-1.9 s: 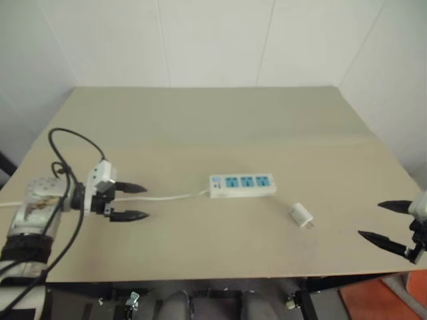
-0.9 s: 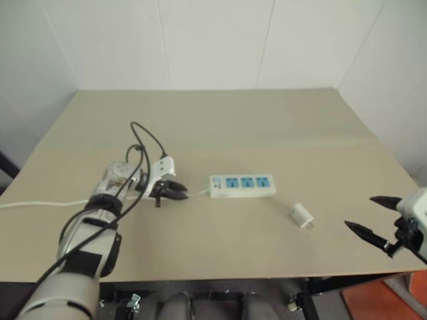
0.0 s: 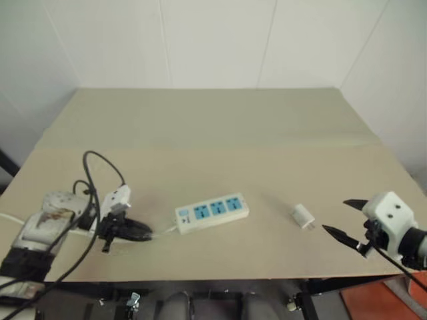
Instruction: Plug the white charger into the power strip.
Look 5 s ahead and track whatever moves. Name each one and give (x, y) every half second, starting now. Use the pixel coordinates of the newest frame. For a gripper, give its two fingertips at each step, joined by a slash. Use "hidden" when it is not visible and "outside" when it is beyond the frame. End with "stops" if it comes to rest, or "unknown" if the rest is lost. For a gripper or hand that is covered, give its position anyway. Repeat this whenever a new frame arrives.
white power strip with blue sockets: (212, 213) (212, 213) (212, 213) (212, 213) (212, 214) (212, 217) (217, 223) (225, 224) (231, 226) stops
left gripper: (153, 231)/(153, 238) (164, 214)/(166, 235) (174, 207)/(178, 234) (183, 205)/(187, 232) (194, 204)/(198, 232) (191, 206)/(195, 233) (194, 211)/(198, 237) (202, 211)/(206, 238) (207, 212)/(211, 239) stops
right gripper: (342, 202)/(322, 225) (341, 198)/(319, 220) (338, 195)/(316, 218) (337, 196)/(314, 218) (339, 200)/(316, 223) (333, 187)/(313, 212) (317, 173)/(301, 193) (305, 182)/(302, 188) (308, 187)/(306, 193) (301, 194)/(299, 201) (293, 201)/(291, 208)

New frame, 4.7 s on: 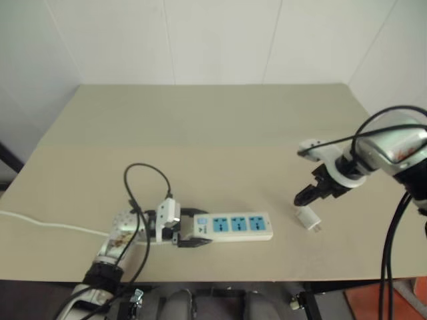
white power strip with blue sockets: (233, 227) (232, 227) (232, 227) (232, 227) (230, 227) (228, 226) (222, 223) (219, 221) stops
white charger: (309, 218) (307, 217) (306, 217) (305, 217) (284, 195) (255, 173) (225, 180) (211, 199) (207, 204) stops
left gripper: (209, 213)/(213, 241) (207, 213)/(211, 241) (207, 213)/(211, 241) (207, 213)/(211, 241) (206, 212)/(210, 240) (204, 211)/(207, 239) (200, 209)/(203, 236) (197, 207)/(200, 234) stops
right gripper: (296, 197)/(294, 204) (291, 204)/(289, 211) (291, 208)/(289, 214) (292, 209)/(290, 215) (276, 185)/(271, 193) (250, 161)/(244, 170) (220, 168)/(216, 179) (205, 189)/(203, 199) (202, 194)/(200, 204) stops

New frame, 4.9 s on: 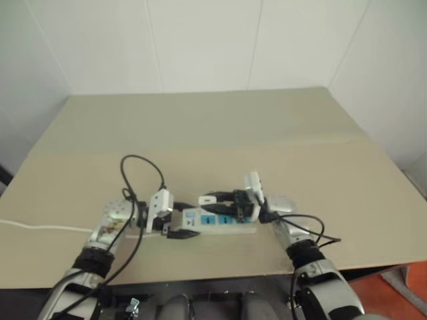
right gripper: (202, 195)/(200, 207) (202, 197)/(200, 208) (201, 199)/(198, 211) (198, 201)/(196, 212) (197, 203)/(195, 215) (201, 201)/(199, 217) (206, 199)/(204, 220) (211, 197)/(209, 223) (209, 197)/(207, 221) (208, 199)/(205, 211) (207, 201)/(205, 213)

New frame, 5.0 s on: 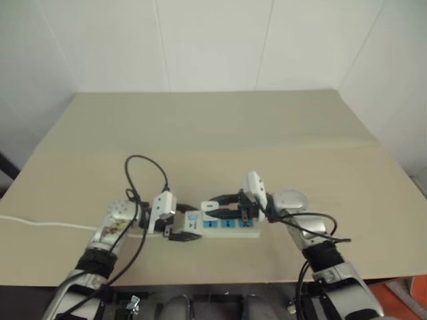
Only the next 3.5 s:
left gripper: (199, 209)/(202, 236) (198, 209)/(202, 236) (197, 209)/(202, 236) (198, 209)/(202, 236) (200, 209)/(204, 237) (129, 199)/(129, 229) (122, 199)/(124, 229) (129, 197)/(130, 227)
right gripper: (207, 201)/(205, 213) (207, 202)/(204, 215) (206, 202)/(204, 214) (206, 201)/(204, 229) (209, 200)/(207, 229) (294, 185)/(290, 217) (326, 189)/(320, 223) (329, 195)/(322, 227)

